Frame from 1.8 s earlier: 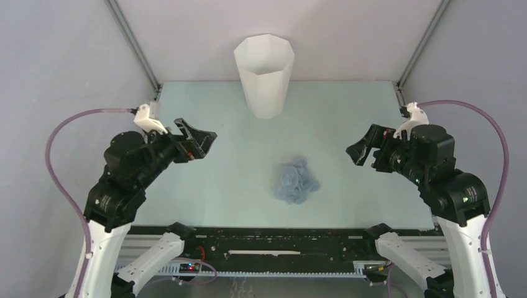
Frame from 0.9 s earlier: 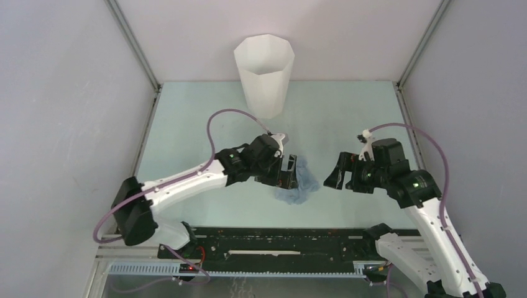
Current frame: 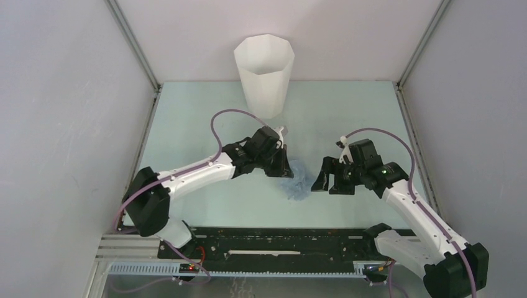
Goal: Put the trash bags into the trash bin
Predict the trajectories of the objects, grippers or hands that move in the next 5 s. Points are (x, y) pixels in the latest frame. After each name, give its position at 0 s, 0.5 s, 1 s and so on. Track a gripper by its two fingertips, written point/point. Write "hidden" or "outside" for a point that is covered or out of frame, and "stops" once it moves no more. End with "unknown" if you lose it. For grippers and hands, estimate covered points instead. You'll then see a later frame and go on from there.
blue plastic trash bag: (296, 178) (295, 171) (287, 170) (286, 170) (303, 178) (307, 177) (300, 177) (294, 177) (275, 161) stops
robot's left gripper: (293, 175)/(293, 175) (294, 162)/(294, 162) (286, 163)/(286, 163) (281, 164)/(281, 164) (262, 174)/(264, 173) (270, 173)/(288, 174) (278, 160)/(298, 179) (278, 166)/(280, 168) (259, 150)/(259, 150) (269, 153)/(269, 153) (275, 150)/(275, 150)
robot's right gripper: (312, 189)/(329, 192) (309, 181)/(321, 189) (307, 175)/(311, 177) (294, 184)/(300, 187) (315, 187)/(315, 187) (306, 168)/(306, 168) (297, 171)/(297, 171) (295, 168)/(295, 168) (309, 167)/(322, 169) (296, 171)/(306, 183) (288, 173)/(296, 189)

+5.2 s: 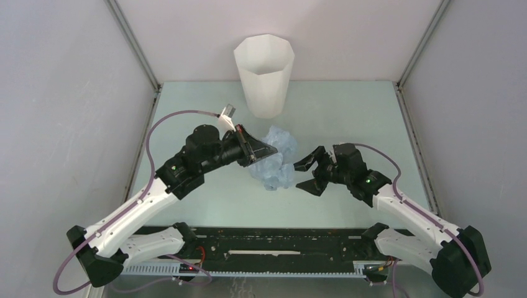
blue plastic trash bag: (274, 158) (278, 161) (279, 141) (285, 143) (280, 163) (274, 173) (271, 176) (271, 179) (273, 183) (273, 183) (271, 157)
robot's left gripper: (276, 149)/(276, 149) (277, 153)/(277, 153) (263, 146)/(263, 146) (256, 108)/(256, 108) (250, 168)/(250, 168) (257, 176)/(257, 176) (254, 186)/(254, 186) (253, 192)/(253, 192) (251, 200)/(251, 200) (251, 201)/(251, 201) (245, 169)/(245, 169)
robot's right gripper: (289, 168)/(297, 184) (286, 162)/(290, 180) (304, 159)/(304, 159) (315, 114)/(315, 114) (311, 173)/(313, 173) (304, 182)/(320, 185) (296, 175)/(312, 177) (289, 179)/(300, 177) (295, 177)/(311, 173) (290, 172)/(301, 170) (304, 134)/(304, 134)

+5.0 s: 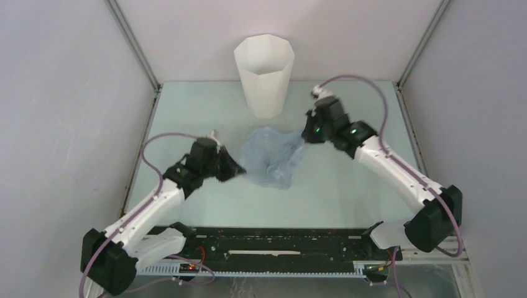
blue plastic trash bag: (271, 156) (282, 132) (278, 134) (282, 141) (285, 132) (288, 120) (291, 89) (283, 178) (288, 159) (292, 131) (294, 139)
robot's left gripper: (245, 171)/(245, 171) (243, 153)/(243, 153) (241, 111)/(241, 111) (240, 165)/(240, 165) (244, 103)/(244, 103) (241, 172)/(241, 172) (245, 93)/(245, 93) (245, 154)/(245, 154) (241, 139)/(241, 139) (255, 133)/(255, 133) (253, 174)/(253, 174)
robot's right gripper: (304, 135)/(304, 135) (314, 136)/(314, 136) (313, 99)/(313, 99) (306, 167)/(306, 167) (320, 122)/(320, 122) (321, 175)/(321, 175) (336, 112)/(336, 112) (322, 153)/(322, 153) (324, 149)/(324, 149) (323, 139)/(323, 139) (330, 179)/(330, 179)

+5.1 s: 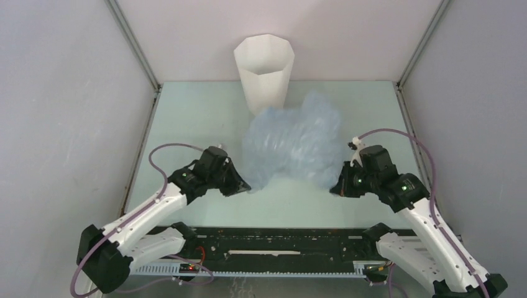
blue plastic trash bag: (294, 142) (295, 138) (307, 151) (319, 169) (327, 172) (329, 171) (330, 170) (324, 168) (321, 171) (318, 173) (318, 175)
white octagonal trash bin: (264, 76) (264, 76) (264, 76) (264, 76) (264, 76) (264, 76) (267, 78) (259, 107) (264, 113) stops
robot's left gripper: (249, 186)/(249, 186) (258, 123)/(258, 123) (248, 131)/(262, 124) (223, 97)/(239, 81) (234, 71)/(248, 58) (233, 69)/(240, 64) (236, 67)/(236, 67) (227, 90)/(227, 90) (225, 114)/(232, 111) (223, 134)/(244, 127) (253, 167)/(275, 165)
robot's right gripper: (331, 189)/(331, 189) (341, 151)/(341, 151) (362, 149)/(362, 149) (374, 151)/(374, 151) (382, 150)/(382, 150) (385, 149)/(385, 149) (386, 151)/(386, 151) (376, 152)/(376, 152) (371, 157)/(371, 157) (368, 162)/(368, 162) (367, 170)/(367, 170)

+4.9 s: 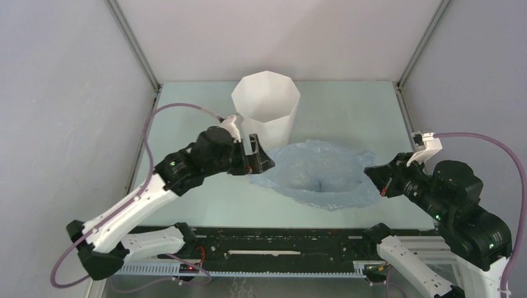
blue plastic trash bag: (318, 175) (320, 177) (323, 178) (332, 179) (360, 156) (252, 108) (252, 70) (228, 64) (248, 76) (261, 79) (268, 66)
robot's left gripper: (251, 164)/(273, 163) (264, 168)/(265, 168) (271, 166)/(271, 166) (282, 161)/(282, 161) (306, 106)/(306, 106) (178, 21)/(178, 21) outside outside outside outside outside
robot's right gripper: (366, 168)/(366, 168) (370, 176)/(370, 176) (364, 185)/(391, 191) (371, 183)/(371, 183) (394, 146)/(394, 146) (317, 54)/(317, 54) (299, 37)/(299, 37) (268, 55)/(268, 55) (305, 76)/(305, 76) (327, 59)/(327, 59) (330, 30)/(330, 30)

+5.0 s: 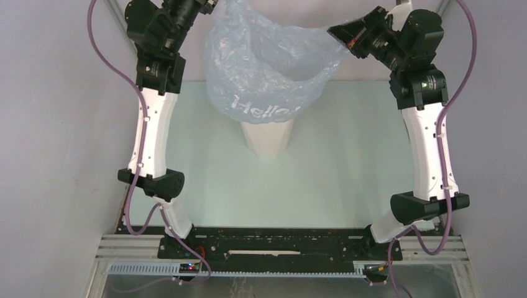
blue plastic trash bag: (268, 65) (255, 68) (261, 67) (270, 70) (278, 76) (283, 86) (293, 94) (274, 87) (270, 89) (267, 89) (264, 90)
white octagonal trash bin: (266, 114) (266, 114) (266, 114) (266, 114) (266, 114) (264, 116) (259, 123) (251, 120) stops
robot's left gripper: outside outside (176, 62)/(193, 48) (218, 79)/(227, 69) (255, 95)/(265, 89) (259, 115)/(269, 112) (279, 129)/(290, 125) (246, 115)/(266, 107) (215, 111)/(236, 104) (214, 95)/(233, 86) (242, 112)/(259, 106)
robot's right gripper: (330, 29)/(330, 29) (307, 59)/(307, 59) (319, 56)/(319, 56) (312, 61)/(312, 61) (308, 66)/(308, 66) (301, 78)/(301, 78) (303, 82)/(303, 82) (292, 84)/(292, 84) (295, 80)/(295, 80) (279, 78)/(279, 78) (272, 64)/(272, 64)

